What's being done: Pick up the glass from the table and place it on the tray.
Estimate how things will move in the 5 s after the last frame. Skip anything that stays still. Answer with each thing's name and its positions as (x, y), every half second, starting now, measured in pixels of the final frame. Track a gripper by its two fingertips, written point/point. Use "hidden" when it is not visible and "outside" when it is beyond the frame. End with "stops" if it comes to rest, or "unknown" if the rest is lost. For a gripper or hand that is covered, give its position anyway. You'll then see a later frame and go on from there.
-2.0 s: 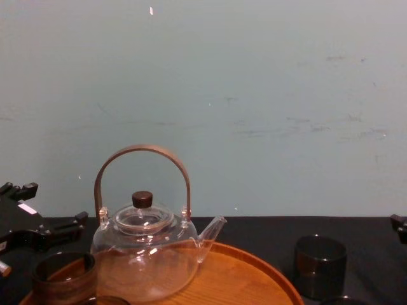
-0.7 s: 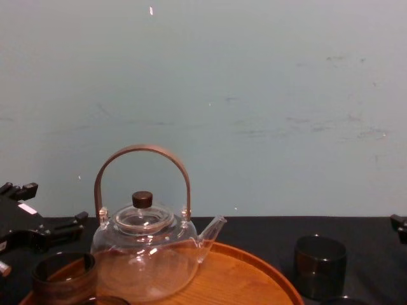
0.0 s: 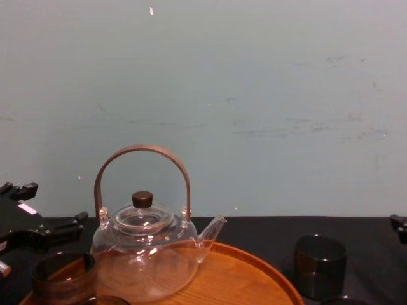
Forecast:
right gripper: (393, 220)/(406, 200) outside outside outside outside outside outside outside outside outside (359, 304)/(375, 304)

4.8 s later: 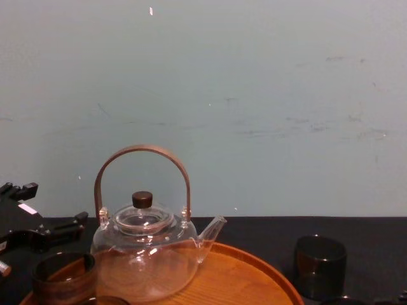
dark tinted glass: (344, 302) (344, 302) (344, 302) (347, 297) (351, 289) (355, 281) (317, 266) (268, 264) (235, 282) (224, 297) (222, 300)
right gripper: (362, 304)/(379, 304) (353, 304)/(370, 304) (344, 304)/(361, 304) (343, 301)/(360, 293) (347, 294)/(363, 274) (352, 287)/(367, 255) (313, 270)/(329, 234) (262, 271)/(279, 230) (224, 294)/(243, 258) (210, 304)/(230, 292) (208, 304)/(228, 299)

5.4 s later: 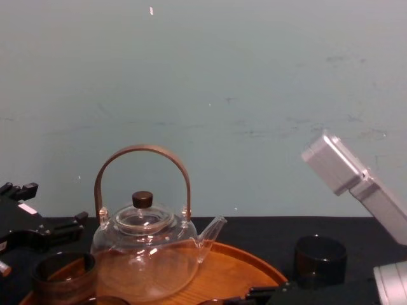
right gripper: (207, 304)/(226, 304) (205, 304)/(229, 304) (205, 304)/(229, 304) (238, 304)/(263, 304) (296, 304)/(321, 288) (345, 280)/(369, 252) (357, 275)/(386, 250) (348, 275)/(381, 254) (326, 274)/(358, 254) (315, 271)/(343, 253) (307, 269)/(335, 253)

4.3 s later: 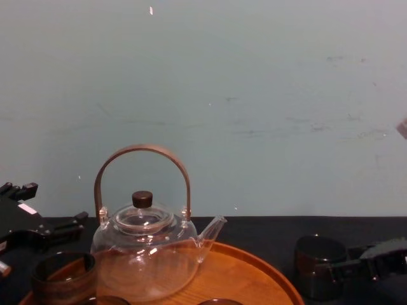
dark tinted glass: (320, 268) (320, 267) (319, 267) (320, 264) (322, 251) (324, 238) (321, 204) (275, 215) (242, 238) (238, 261) (240, 273)
right gripper: (317, 271)/(347, 254) (310, 270)/(339, 253) (303, 268)/(331, 252) (298, 264)/(325, 249) (302, 252)/(328, 236) (305, 239)/(332, 223) (302, 205)/(331, 187) (256, 219)/(283, 197) (222, 241)/(251, 218) (220, 266)/(247, 242) (221, 279)/(249, 255)

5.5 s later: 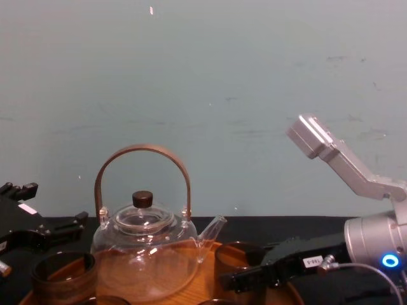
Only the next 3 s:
right gripper: (221, 282)/(248, 257) (225, 281)/(253, 255) (230, 280)/(257, 253) (257, 275)/(283, 245) (308, 233)/(332, 208) (340, 203)/(376, 187) (354, 223)/(394, 210)

